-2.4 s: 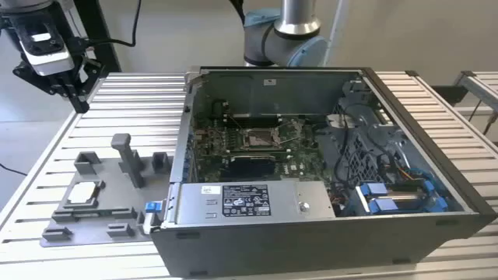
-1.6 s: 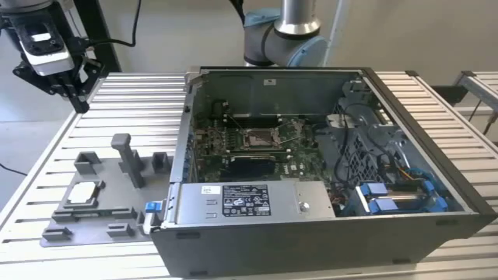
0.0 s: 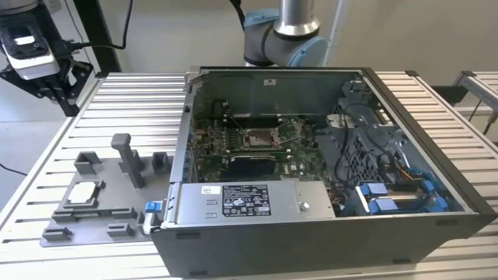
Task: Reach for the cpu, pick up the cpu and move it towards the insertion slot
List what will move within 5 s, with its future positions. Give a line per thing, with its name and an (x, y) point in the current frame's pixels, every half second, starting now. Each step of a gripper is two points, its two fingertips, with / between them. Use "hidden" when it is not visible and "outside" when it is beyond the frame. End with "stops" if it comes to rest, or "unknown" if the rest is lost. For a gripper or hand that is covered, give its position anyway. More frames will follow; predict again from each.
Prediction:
black two-finger gripper: (69, 116)/(75, 115) (63, 119)/(69, 118) (58, 122)/(63, 121) (56, 124)/(61, 124) (55, 127)/(61, 126) (55, 128)/(61, 127) (55, 128)/(61, 127) (46, 127)/(68, 126) (41, 126)/(72, 126) (42, 129)/(73, 128) (42, 131)/(73, 130)

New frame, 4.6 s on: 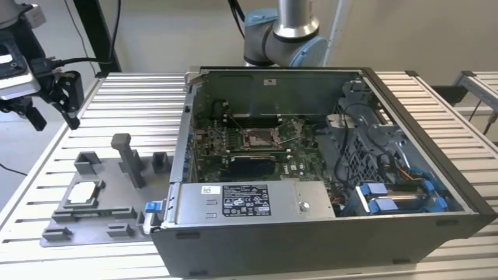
black two-finger gripper: (42, 129)/(73, 128) (42, 132)/(73, 130) (43, 134)/(74, 133) (42, 137)/(75, 136) (42, 141)/(75, 140) (42, 144)/(77, 143) (43, 146)/(78, 145) (45, 149)/(79, 148) (47, 152)/(81, 150) (48, 154)/(82, 152) (50, 157)/(84, 155)

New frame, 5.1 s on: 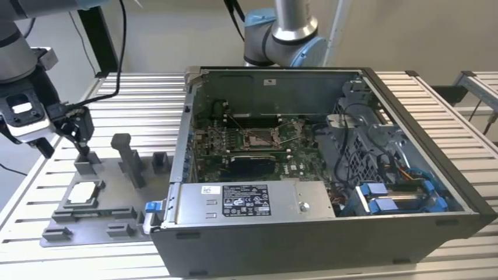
black two-finger gripper: (51, 157)/(84, 156) (52, 159)/(85, 157) (53, 160)/(87, 159) (54, 162)/(88, 160) (55, 163)/(88, 161) (56, 164)/(89, 162) (56, 165)/(89, 163) (57, 169)/(89, 167) (57, 172)/(89, 170) (57, 175)/(90, 173) (58, 177)/(91, 176)

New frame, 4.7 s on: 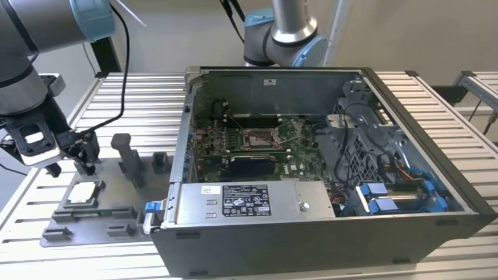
black two-finger gripper: (58, 176)/(90, 174) (59, 178)/(91, 177) (59, 180)/(91, 179) (59, 182)/(91, 181) (60, 184)/(92, 182) (60, 186)/(92, 184) (61, 187)/(92, 185) (62, 188)/(93, 187) (63, 190)/(94, 188) stops

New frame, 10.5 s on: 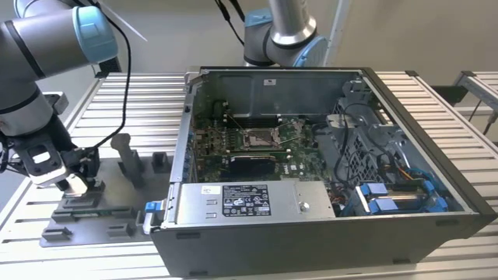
silver square CPU: (78, 186) (74, 180) (69, 175) (64, 168) (58, 161) (51, 152) (45, 145) (40, 138) (37, 135) (34, 131) (30, 127)
black two-finger gripper: (65, 190)/(90, 189) (61, 184)/(87, 183) (57, 179)/(83, 178) (51, 172)/(78, 171) (45, 165)/(73, 163) (38, 156)/(67, 155) (31, 148)/(61, 147) (26, 141)/(57, 140) (23, 137)/(54, 136) (20, 133)/(51, 132) (16, 129)/(49, 128)

